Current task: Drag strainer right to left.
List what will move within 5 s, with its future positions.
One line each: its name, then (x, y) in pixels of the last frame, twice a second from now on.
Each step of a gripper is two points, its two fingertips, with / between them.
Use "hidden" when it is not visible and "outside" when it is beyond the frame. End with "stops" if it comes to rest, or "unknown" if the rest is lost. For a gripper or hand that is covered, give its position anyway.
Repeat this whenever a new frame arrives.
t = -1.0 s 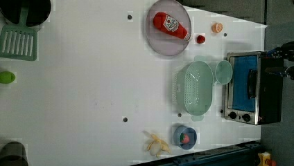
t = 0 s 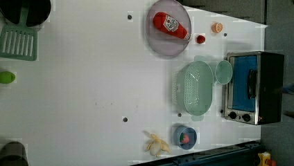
green oval strainer: (195, 88) (195, 88) (195, 88) (195, 88) (192, 88) (186, 86) (174, 87) (162, 90) (148, 88) (131, 87) (115, 90)
black robot gripper: (271, 91)/(281, 115) (215, 93)/(224, 112) (194, 82)/(199, 101) (187, 80)/(188, 101) (181, 81)/(181, 103) (175, 79)/(175, 102) (162, 80)/(161, 104) (148, 81)/(147, 105) (132, 78)/(130, 103) (111, 80)/(113, 102) (96, 83)/(99, 108)

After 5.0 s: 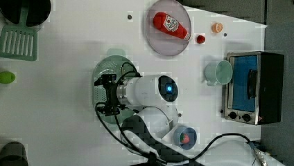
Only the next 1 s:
black robot gripper: (95, 84)/(96, 109) (117, 77)/(123, 101) (140, 70)/(149, 94)

